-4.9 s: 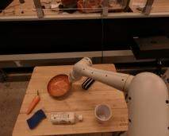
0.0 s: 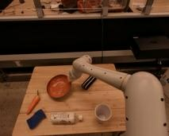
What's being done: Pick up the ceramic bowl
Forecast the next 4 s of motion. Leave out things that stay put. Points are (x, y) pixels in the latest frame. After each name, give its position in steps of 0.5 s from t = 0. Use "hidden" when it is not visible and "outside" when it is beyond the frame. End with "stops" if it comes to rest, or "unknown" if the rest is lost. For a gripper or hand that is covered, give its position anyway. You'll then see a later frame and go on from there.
orange ceramic bowl: (59, 86) (59, 86) (59, 87) (58, 87) (56, 87) stops

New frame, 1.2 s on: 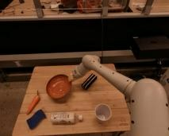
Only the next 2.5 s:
orange ceramic bowl: (59, 87) (57, 87) stops

